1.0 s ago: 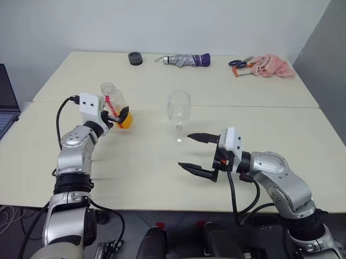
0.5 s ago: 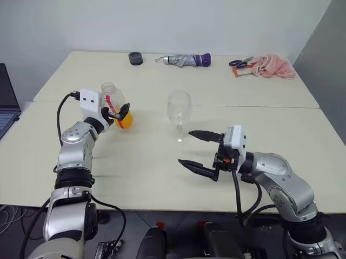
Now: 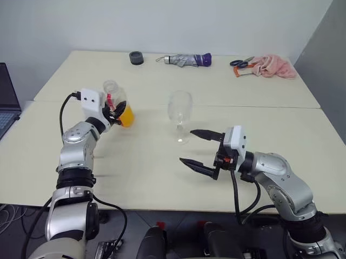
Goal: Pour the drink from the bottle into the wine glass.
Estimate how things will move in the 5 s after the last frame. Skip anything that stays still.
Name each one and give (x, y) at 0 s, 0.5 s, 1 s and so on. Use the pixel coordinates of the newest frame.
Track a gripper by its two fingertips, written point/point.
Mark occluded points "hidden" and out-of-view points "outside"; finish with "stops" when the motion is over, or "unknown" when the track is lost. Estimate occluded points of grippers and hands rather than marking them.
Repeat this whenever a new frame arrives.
clear bottle of orange drink: (119, 104) (145, 83) (153, 80) (154, 77) (156, 71) (157, 64) (157, 64) (157, 64) (157, 62) (156, 59) (156, 58)
left gripper: (125, 101)/(108, 98) (154, 86)/(138, 75) (161, 87)/(153, 69) (158, 86)/(160, 66) (158, 80)/(163, 60) (157, 73)/(165, 54) (157, 74)/(165, 55) (157, 75)/(166, 56) (157, 73)/(165, 54) (156, 70)/(165, 52) (155, 69)/(165, 51)
right gripper: (190, 132)/(180, 158) (198, 115)/(183, 138) (196, 110)/(179, 131) (200, 107)/(182, 127) (204, 110)/(186, 130) (208, 113)/(190, 133) (206, 117)/(188, 138) (204, 118)/(187, 139) (204, 118)/(185, 139) (203, 120)/(184, 141) (202, 121)/(184, 142)

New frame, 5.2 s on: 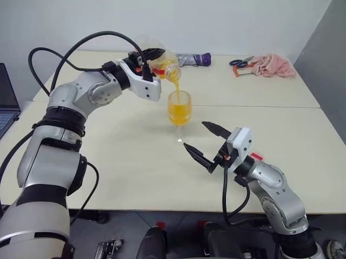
clear bottle of orange drink: (156, 57) (156, 57) (157, 57) (157, 58) (158, 58) (159, 63) (149, 74) (124, 93) (115, 112) (114, 112) (112, 113)
left gripper: (155, 69)/(165, 50) (156, 68)/(165, 50) (156, 69)/(166, 51) (157, 70)/(167, 51) (157, 70)/(167, 52) (161, 73)/(168, 53) (155, 78)/(149, 63) (132, 90)/(114, 86) (124, 109)/(102, 105) (126, 116)/(97, 111) (123, 127)/(95, 124)
right gripper: (202, 122)/(183, 143) (201, 123)/(182, 144) (201, 124)/(182, 144) (203, 119)/(184, 139) (205, 116)/(185, 136) (205, 116)/(185, 137) (200, 122)/(183, 144) (188, 128)/(176, 153) (180, 126)/(169, 152) (187, 131)/(175, 154) (202, 139)/(188, 158)

